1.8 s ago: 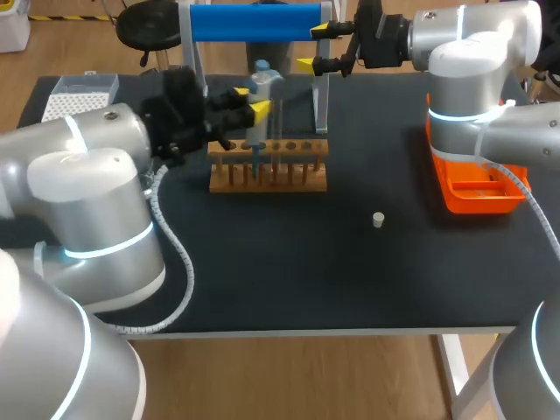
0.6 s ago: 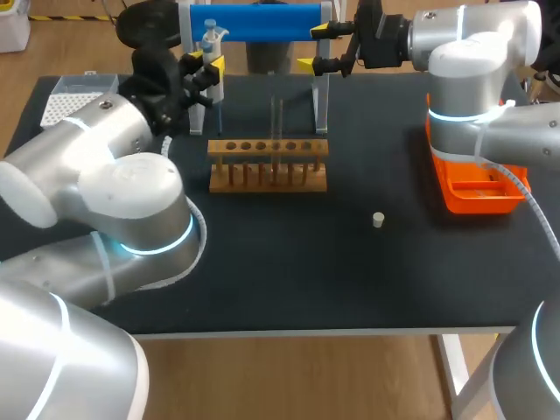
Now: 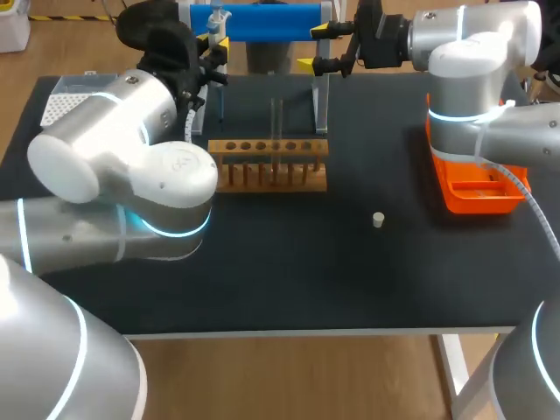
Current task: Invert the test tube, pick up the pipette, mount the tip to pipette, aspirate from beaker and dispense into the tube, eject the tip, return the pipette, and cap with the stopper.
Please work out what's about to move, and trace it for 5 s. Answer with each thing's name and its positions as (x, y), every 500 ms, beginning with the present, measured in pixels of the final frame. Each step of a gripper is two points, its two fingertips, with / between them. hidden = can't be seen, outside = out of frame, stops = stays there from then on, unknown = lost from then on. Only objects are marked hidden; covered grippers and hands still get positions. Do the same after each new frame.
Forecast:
grey and blue pipette: (219, 57) (218, 53) (218, 49) (217, 45) (215, 40) (216, 37) (217, 35) hidden hidden hidden hidden
robot's left gripper: (214, 36)/(225, 40) (213, 30)/(225, 33) (210, 26)/(221, 28) (210, 20)/(221, 22) (206, 19)/(217, 20) (206, 16)/(217, 17) (207, 16)/(218, 17) (206, 18)/(217, 19) (208, 21)/(219, 22) (210, 27)/(222, 27) (198, 21)/(237, 23)

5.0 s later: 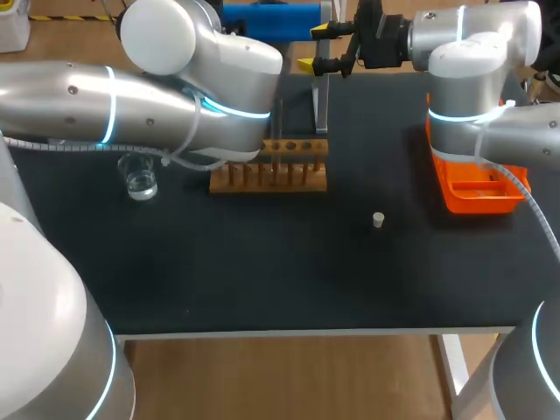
robot's left gripper: (198, 21)/(237, 23) (202, 1)/(244, 8) outside/(254, 14) (247, 37)/(274, 69) (252, 64)/(265, 97) (263, 84)/(269, 114) (263, 90)/(272, 120) (276, 94)/(284, 124) (287, 101)/(294, 130) (290, 105)/(297, 135) (290, 109)/(296, 138)

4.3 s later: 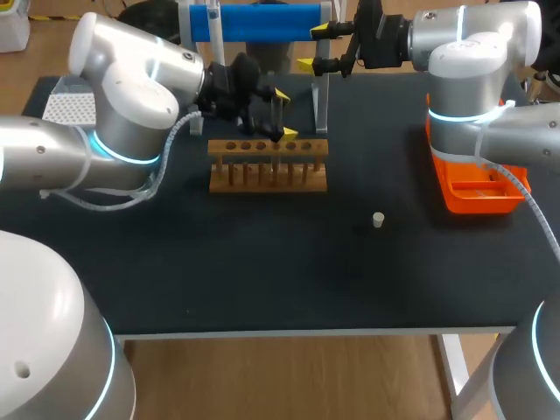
robot's right gripper: (296, 63)/(308, 36) (296, 63)/(308, 36) (296, 63)/(308, 36) (296, 63)/(308, 36) (296, 63)/(308, 36) (315, 69)/(328, 41) (361, 110)/(376, 80) (394, 166)/(408, 133) (398, 206)/(412, 174) (387, 221)/(403, 191) (376, 232)/(392, 202)

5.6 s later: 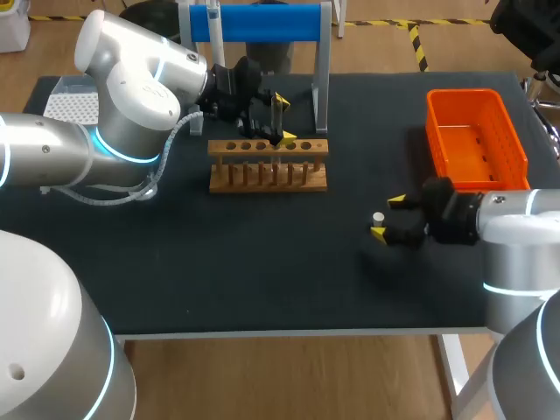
small white stopper: (378, 220) (378, 220) (378, 220) (378, 220) (378, 219) (377, 218) (376, 216) (373, 199) (369, 170) (357, 134) (342, 109)
robot's right gripper: (371, 230)/(386, 206) (369, 226)/(380, 209) (368, 223)/(376, 210) (367, 223)/(375, 211) (368, 222)/(375, 211) (369, 221)/(375, 213) (370, 219)/(374, 214) (366, 201)/(370, 195) (362, 174)/(364, 168) (350, 135)/(351, 129) (333, 111)/(333, 104)

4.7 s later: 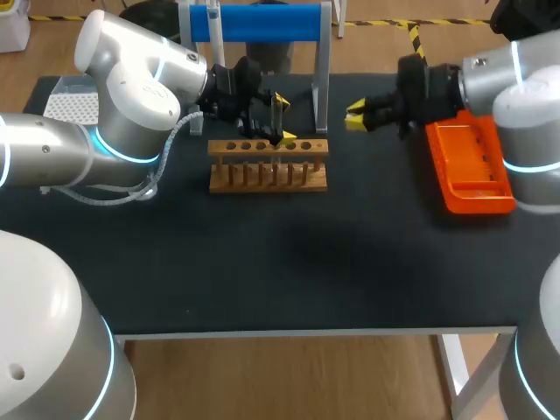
small white stopper: (352, 120) (336, 102) (319, 96) (304, 91) (295, 89) (286, 88) (282, 90) (281, 92) stops
robot's right gripper: (344, 123)/(345, 116) (327, 106)/(327, 99) (311, 100)/(310, 94) (296, 94)/(296, 88) (284, 91)/(284, 85) (278, 92)/(277, 86) (274, 94)/(273, 89) (273, 98)/(273, 92) stops

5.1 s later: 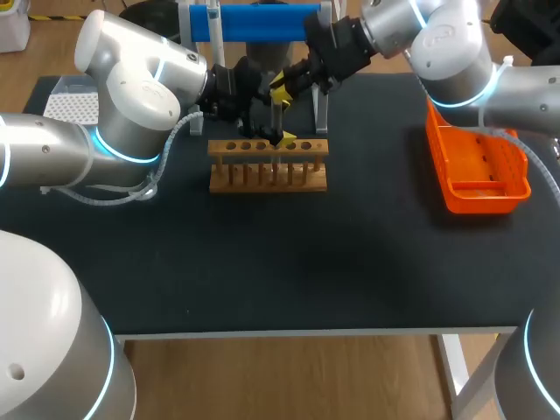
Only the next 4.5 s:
robot's right gripper: (269, 98)/(269, 92) (270, 104)/(269, 98) (275, 110)/(272, 85) (284, 102)/(280, 77) (279, 86)/(279, 84) (276, 85)/(276, 85) (271, 88)/(271, 88) (269, 90)/(269, 89) (266, 94)/(266, 94) (266, 95)/(266, 94)

